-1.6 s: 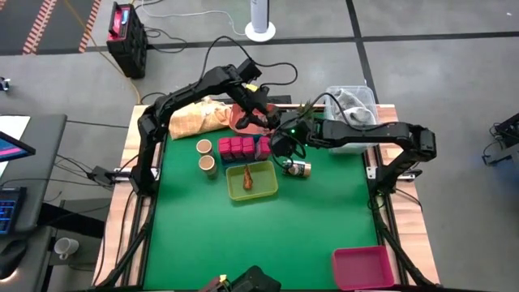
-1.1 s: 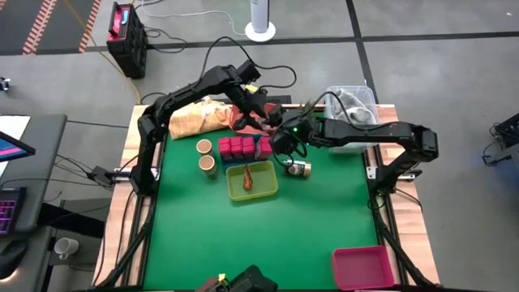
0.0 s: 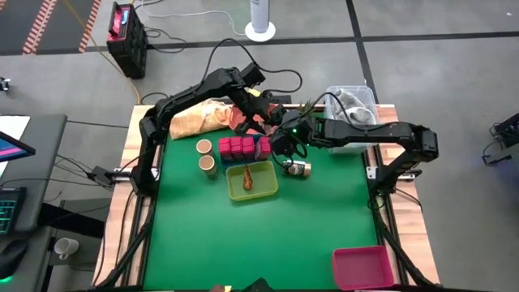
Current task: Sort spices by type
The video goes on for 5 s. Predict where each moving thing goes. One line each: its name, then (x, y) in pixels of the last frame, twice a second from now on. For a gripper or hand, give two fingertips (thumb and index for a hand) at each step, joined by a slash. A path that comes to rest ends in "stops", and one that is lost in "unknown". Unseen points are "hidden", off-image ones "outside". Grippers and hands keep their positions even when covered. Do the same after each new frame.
small clear spice bottle: (268, 127) (268, 127) (268, 127) (268, 127) (270, 121) hidden (259, 110) stops
robot's left gripper: (271, 127)/(266, 135) (273, 128)/(267, 136) (275, 127)/(270, 135) (269, 121)/(263, 135) (253, 121)/(251, 135) (237, 123)/(239, 138) (232, 129)/(236, 143) (233, 141)/(237, 155) (239, 150)/(242, 164) stops
robot's right gripper: (268, 135)/(263, 122) (267, 134)/(262, 121) (268, 133)/(264, 124) (270, 134)/(267, 125) (274, 126)/(272, 116) (264, 117)/(264, 108) (261, 115)/(261, 107) (262, 115)/(263, 107) (265, 115)/(265, 108) (265, 118)/(266, 109) (266, 120)/(267, 110)

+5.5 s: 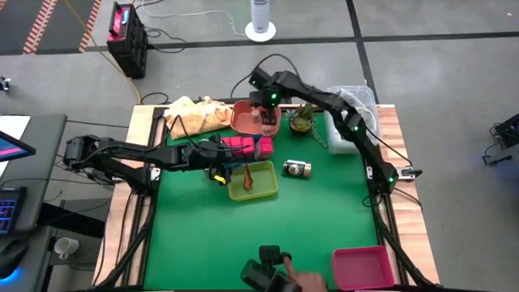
spice jar with wooden lid: (208, 166) (208, 166) (208, 166) (208, 166) (208, 166) (208, 166) hidden hidden hidden hidden (217, 197)
human hand: (286, 279)/(285, 257) (285, 290)/(285, 270) outside outside outside outside outside outside outside outside outside
robot's left gripper: (237, 150)/(241, 164) (223, 143)/(228, 157) (216, 142)/(221, 156) (209, 152)/(214, 166) (203, 158)/(206, 172) (205, 160)/(200, 178) (210, 158)/(200, 177) (212, 158)/(200, 175) (211, 161)/(201, 174) (206, 173)/(199, 186) (216, 194)/(211, 208)
robot's right gripper: (262, 116)/(263, 104) (260, 117)/(261, 105) (282, 155)/(282, 144) (287, 184)/(287, 170) (286, 198)/(287, 183) (280, 201)/(281, 186) (270, 209)/(273, 195) (267, 218)/(269, 204) (268, 218)/(270, 204) (274, 215)/(275, 201) (279, 213)/(280, 198)

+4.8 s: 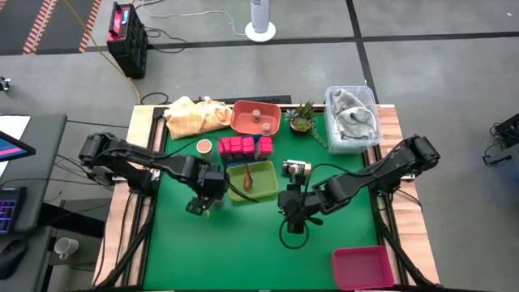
spice jar with wooden lid: (217, 197) hidden hidden (238, 217) (238, 217) hidden hidden hidden hidden hidden hidden
robot's left gripper: (212, 188)/(207, 202) (225, 204)/(219, 218) (236, 203)/(229, 223) (233, 203)/(226, 224) (221, 196)/(218, 218) (215, 194)/(212, 217) (206, 197)/(205, 219) (205, 193)/(205, 215) (204, 192)/(205, 214) (205, 185)/(208, 207) (208, 185)/(210, 208)
robot's right gripper: (278, 213)/(279, 198) (287, 212)/(288, 197) (295, 221)/(296, 206) (286, 225)/(287, 210) (255, 228)/(251, 213) (246, 229)/(235, 208) (242, 228)/(229, 208) (243, 229)/(229, 210) (240, 226)/(230, 212) (265, 227)/(258, 211) (291, 252)/(288, 233)

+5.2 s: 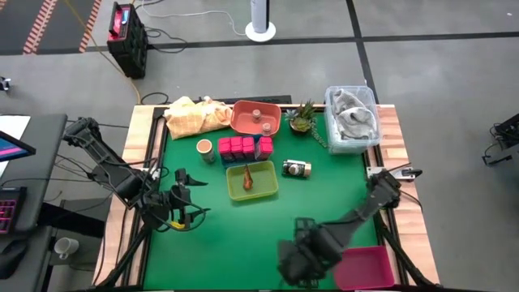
spice jar with wooden lid: (205, 150) (205, 150) (205, 150) (205, 150) (205, 150) (205, 150) (205, 150) (205, 150) (205, 150) (206, 153) (207, 174)
robot's left gripper: (208, 185)/(210, 208) (210, 187)/(212, 210) (210, 187)/(212, 210) (209, 186)/(211, 209) (204, 180)/(206, 203) (207, 162)/(211, 182) (205, 147)/(210, 164) (206, 138)/(212, 154) (204, 145)/(209, 160) (205, 149)/(208, 160) (202, 169)/(204, 180)
robot's right gripper: (300, 264)/(299, 244) (335, 272)/(342, 253) (351, 265)/(362, 250) (347, 266)/(361, 250) (351, 255)/(364, 237) (305, 185)/(311, 167) (285, 152)/(289, 135) (280, 161)/(282, 143) (281, 164)/(281, 146) (283, 168)/(283, 150) (279, 180)/(278, 161)

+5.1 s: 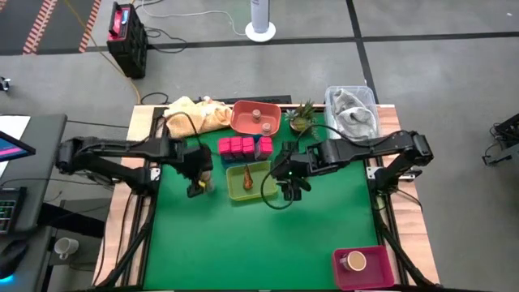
spice jar with wooden lid: (207, 179) (217, 203) (225, 214) (228, 215) (228, 215) (228, 215) hidden hidden hidden hidden hidden
robot's left gripper: (204, 174)/(206, 186) (214, 200)/(214, 214) (228, 209)/(227, 224) (229, 202)/(228, 223) (218, 203)/(218, 225) (208, 197)/(209, 219) (206, 195)/(207, 217) (201, 195)/(202, 216) (198, 191)/(200, 213) (198, 191)/(200, 213) (200, 180)/(204, 201)
robot's right gripper: (276, 183)/(276, 163) (282, 190)/(281, 170) (282, 193)/(282, 174) (283, 194)/(283, 175) (262, 212)/(258, 193) (244, 228)/(233, 208) (232, 229)/(219, 209) (228, 225)/(216, 206) (232, 224)/(220, 207) (234, 221)/(225, 207) (267, 230)/(260, 215)

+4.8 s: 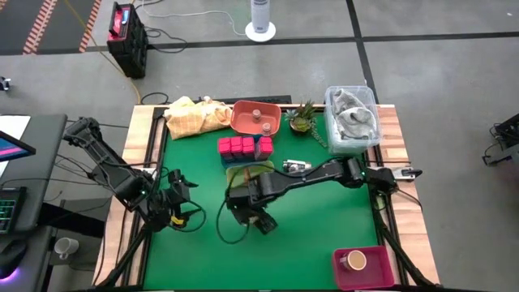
spice jar with wooden lid: hidden hidden hidden hidden hidden (359, 286) (372, 284) (379, 277) (377, 261) stops
robot's left gripper: (199, 187)/(202, 209) (203, 183)/(205, 206) (213, 210)/(206, 233) (211, 212)/(205, 235) (212, 213)/(205, 235) (212, 213)/(205, 235) (212, 213)/(205, 235) (215, 208)/(209, 231) stops
robot's right gripper: (253, 223)/(244, 209) (279, 242)/(274, 225) (290, 244)/(291, 224) (302, 259)/(306, 238) (320, 280)/(328, 260) outside/(365, 284) outside/(377, 284) (373, 282)/(385, 268) (371, 261)/(384, 248) (368, 261)/(381, 248) (366, 264)/(379, 251)

